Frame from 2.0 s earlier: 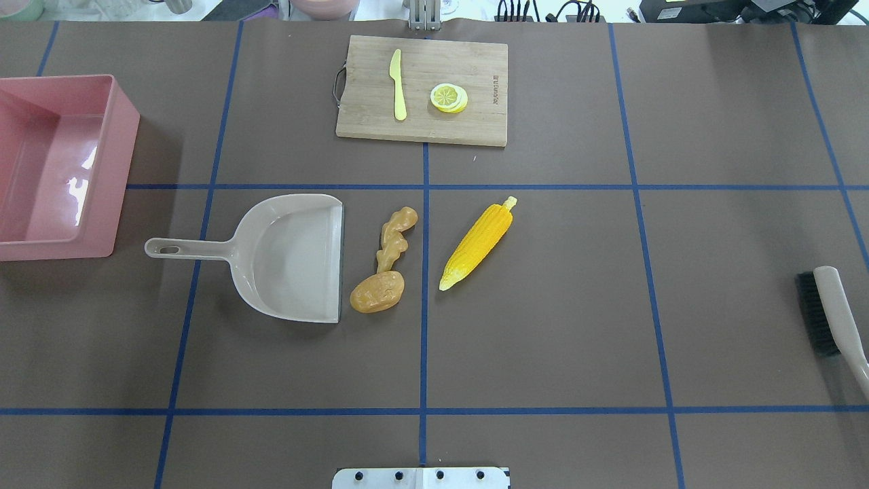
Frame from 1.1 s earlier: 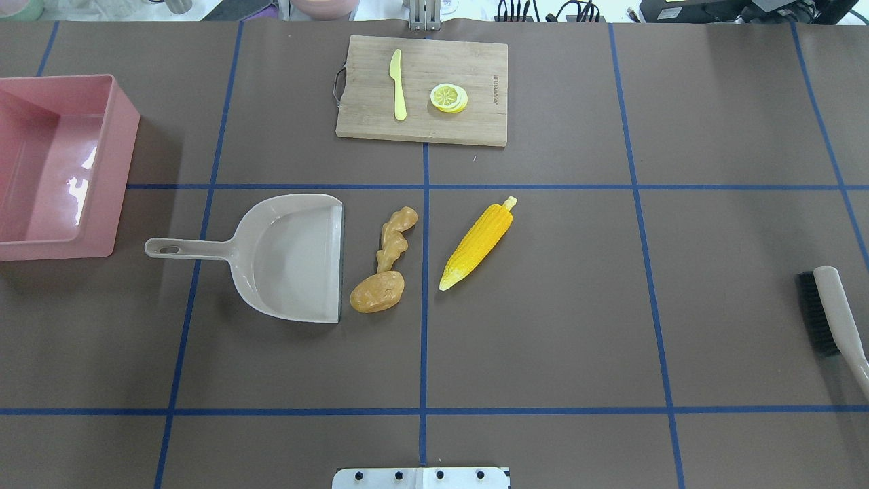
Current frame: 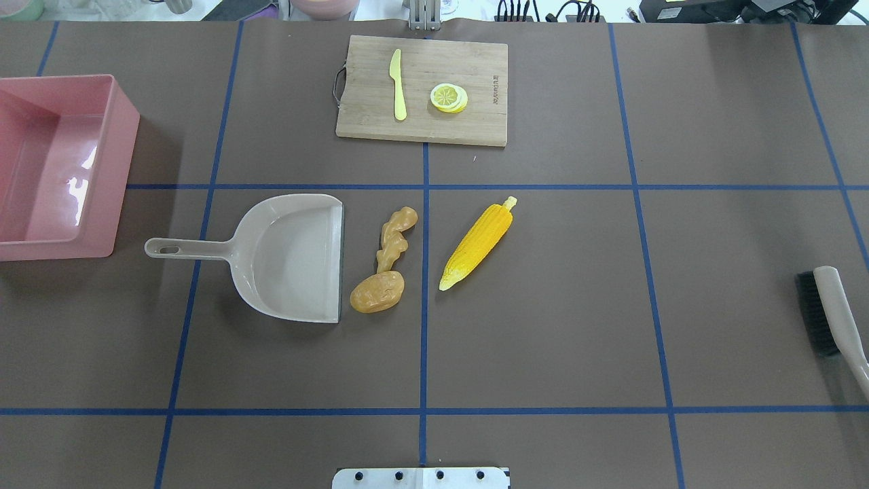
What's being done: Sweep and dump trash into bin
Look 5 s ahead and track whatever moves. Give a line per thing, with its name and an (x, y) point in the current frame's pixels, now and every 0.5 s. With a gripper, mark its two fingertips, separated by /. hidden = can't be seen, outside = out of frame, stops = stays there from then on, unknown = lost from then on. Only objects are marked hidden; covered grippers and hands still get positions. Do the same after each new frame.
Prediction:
robot's left gripper: outside outside/(35, 165) (93, 133)/(131, 164) (134, 127)/(160, 169) (169, 143)/(190, 186) (183, 169)/(197, 215) (156, 226)/(165, 275) (162, 227)/(168, 275) (186, 213)/(192, 261) (204, 217)/(208, 261) (207, 233)/(208, 274)
robot's right gripper: outside outside (859, 269)/outside (868, 341)/outside (867, 366)/outside (858, 379)/outside (839, 383)/outside (832, 392)/outside (843, 398)/(858, 397) (841, 395)/(856, 395) (839, 390)/(852, 389)

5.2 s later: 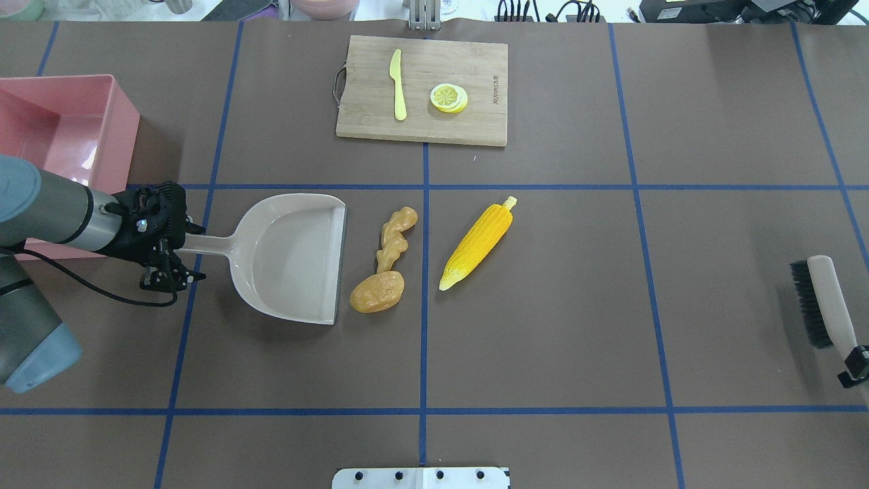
white brush with black bristles: (834, 326) (781, 269) (696, 217) (614, 213) (567, 240) (537, 252) (512, 250) (487, 251) (463, 254) (442, 269) (410, 271)
yellow corn cob: (478, 243) (478, 243) (478, 243) (478, 243) (478, 243) (478, 244) (478, 244) (453, 247) (423, 250) (421, 250) (390, 247)
ginger root: (395, 239) (395, 239) (395, 239) (395, 239) (395, 239) (395, 239) (395, 239) (393, 238) (391, 238) (390, 238) (364, 235)
brown potato: (377, 292) (377, 292) (377, 292) (377, 292) (377, 292) (377, 292) (377, 292) (377, 292) (377, 292) (377, 292) (359, 296)
robot's left gripper: (201, 233)/(201, 275) (193, 237)/(190, 279) stops
robot's right gripper: (837, 382)/(851, 381) (788, 327)/(801, 326) (691, 262)/(705, 262) (604, 251)/(618, 251) (560, 286)/(574, 287) (525, 302)/(539, 303) (505, 296)/(519, 296) (471, 282)/(485, 283) (455, 296)/(469, 297) (431, 308)/(445, 309) (399, 311)/(414, 312)

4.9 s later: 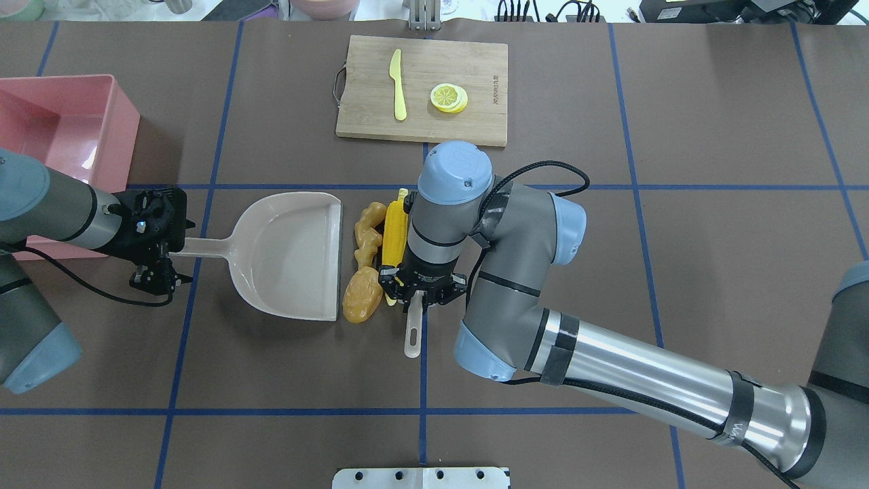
white brush with black bristles: (417, 270) (386, 274) (357, 279) (337, 284) (323, 281) (323, 273) (349, 263) (344, 264) (327, 269) (312, 273) (346, 254)
yellow corn cob: (395, 247) (369, 246) (342, 248) (324, 249) (319, 246) (319, 246) (319, 246) (313, 247) (305, 249) (298, 251) (305, 250)
ginger root: (369, 235) (343, 235) (315, 234) (303, 234) (295, 234) (295, 234) (295, 234) (288, 234) (279, 235) (270, 235) (270, 233)
brown potato: (363, 295) (346, 299) (312, 295) (282, 292) (277, 291) (277, 291) (277, 291) (274, 290) (269, 288) stops
robot's right gripper: (404, 309)/(418, 311) (375, 314)/(390, 316) (342, 318)/(357, 320) (317, 322)/(333, 325) (294, 317)/(309, 320) (289, 313)/(305, 317) (332, 302)/(347, 304) (346, 301)/(361, 302) (323, 308)/(339, 308) (303, 314)/(318, 314) (306, 309)/(322, 309)

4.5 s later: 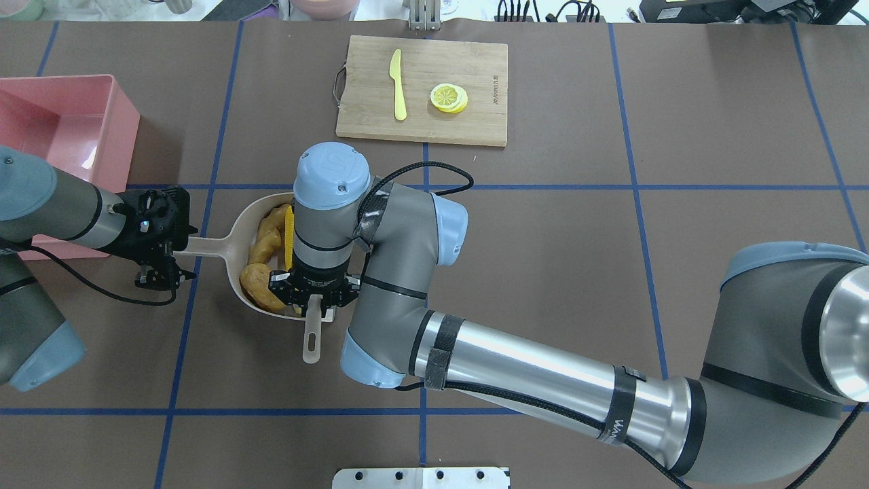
white dustpan: (267, 255) (268, 253) (269, 251) (269, 249) (273, 244) (278, 233) (279, 205) (215, 142) (144, 141) (72, 145) (9, 152)
white brush with black bristles: (311, 273) (345, 255) (380, 236) (441, 209) (568, 176) (680, 165) (731, 215) (770, 258) (751, 256) (729, 251) (718, 255)
yellow corn cob: (297, 251) (304, 250) (311, 249) (314, 249) (313, 246) (319, 235) (321, 204) (253, 139) (183, 137) (112, 140) (27, 141)
ginger root: (270, 235) (270, 234) (270, 232) (269, 230) (270, 224) (276, 214) (277, 187) (209, 132) (134, 135) (60, 143) hidden
brown potato: (265, 287) (269, 282) (273, 277) (276, 273) (279, 269) (287, 259) (290, 233) (231, 173) (163, 174) (93, 179) (15, 174)
robot's left gripper: (192, 233)/(191, 274) (193, 235)/(192, 272) (195, 241)/(194, 266) (195, 244)/(195, 262) (197, 243)/(196, 260) (205, 236)/(205, 254) (205, 214)/(208, 233) (138, 165)/(144, 183) (38, 165)/(47, 184) outside outside
robot's right gripper: (303, 314)/(319, 314) (306, 310)/(321, 310) (340, 283)/(355, 285) (423, 251)/(439, 252) (566, 222)/(582, 222) (674, 220)/(689, 219) (729, 270)/(742, 270) (775, 309)/(788, 309) (749, 294)/(761, 294) (734, 297)/(746, 297) (724, 301)/(736, 301)

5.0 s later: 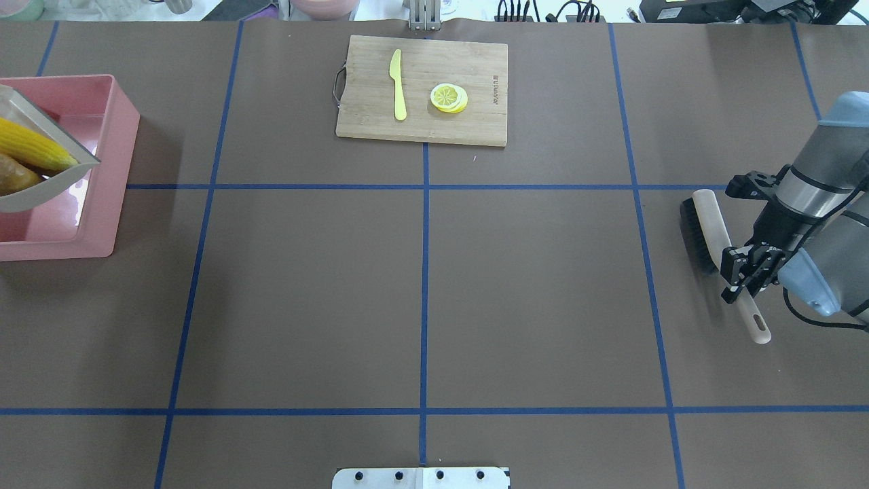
white dustpan: (5, 152) (4, 155) (3, 158) (1, 162) (2, 182) hidden hidden hidden (7, 120) (72, 110) (216, 198)
yellow corn cob: (22, 141) (35, 138) (48, 135) (61, 132) (60, 137) (60, 137) (60, 137) (60, 137) (60, 137) hidden (60, 137)
ginger root: hidden hidden hidden hidden (56, 156) (69, 173) stops
brown potato: (9, 174) hidden hidden hidden hidden hidden hidden (74, 182) (83, 179) stops
robot's left gripper: outside outside outside outside outside outside outside outside outside outside (144, 167)/(136, 187)
robot's right gripper: (723, 301)/(736, 301) (709, 294)/(746, 294) (713, 269)/(756, 268) (774, 190)/(826, 186) (834, 152)/outside outside outside outside outside outside outside

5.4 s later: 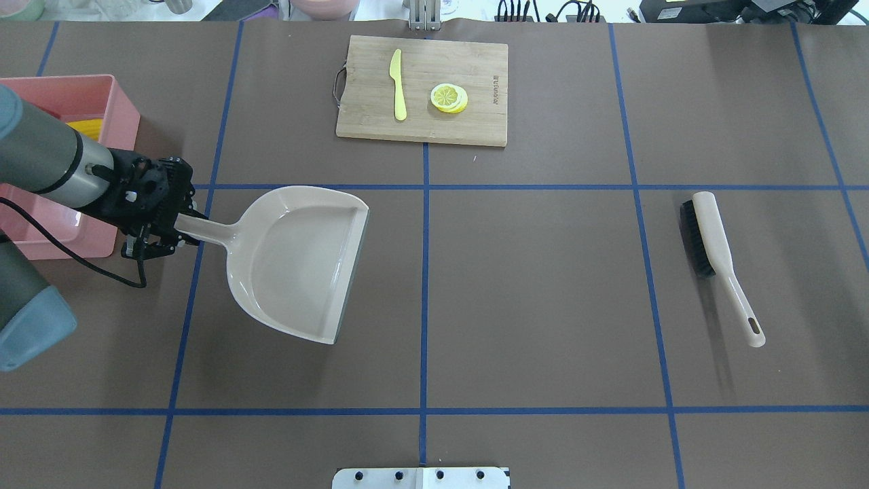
white dustpan: (277, 258) (308, 276) (330, 269) (345, 263) stops
robot's left gripper: (203, 222)/(196, 241) (234, 247)/(229, 266) (265, 242)/(261, 261) (279, 238)/(275, 259) (284, 231)/(278, 263) (241, 205)/(233, 259) (114, 183)/(116, 239) outside/(34, 221) outside outside outside

